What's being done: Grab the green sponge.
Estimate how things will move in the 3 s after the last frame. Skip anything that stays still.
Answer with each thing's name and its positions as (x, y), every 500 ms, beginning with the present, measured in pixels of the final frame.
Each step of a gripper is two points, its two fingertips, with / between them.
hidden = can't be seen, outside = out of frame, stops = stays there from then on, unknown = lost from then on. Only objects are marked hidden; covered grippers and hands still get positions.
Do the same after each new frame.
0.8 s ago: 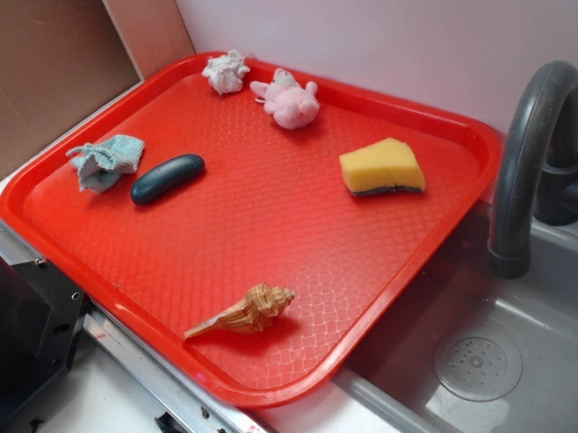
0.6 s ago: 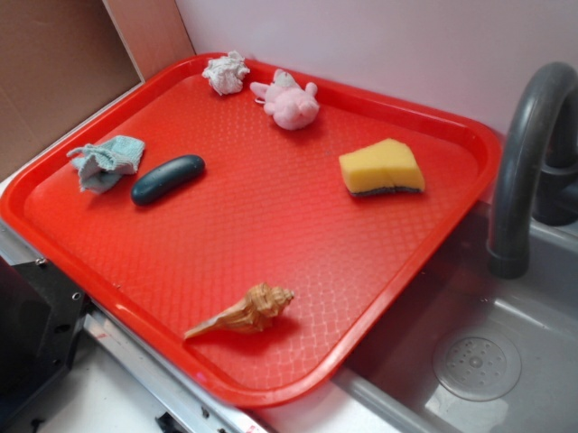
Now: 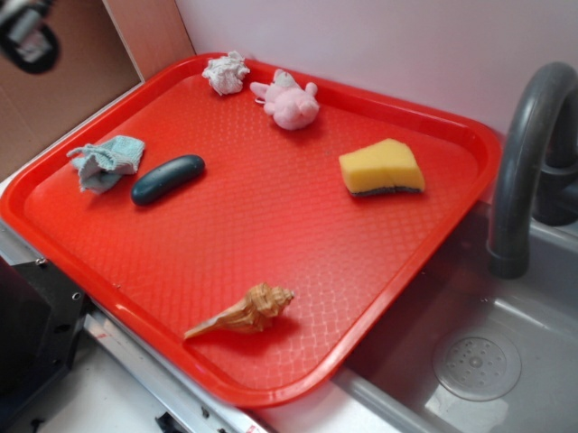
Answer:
yellow sponge with green scouring pad: (382, 168) (382, 168) (382, 168) (382, 168) (383, 168) (344, 138) (254, 84)
black robot gripper: (40, 65)/(22, 22) (177, 99)/(157, 57) (306, 134)/(287, 85) (353, 184)/(341, 123) (372, 204)/(365, 145) (341, 172)/(334, 120) (255, 115)/(246, 68)

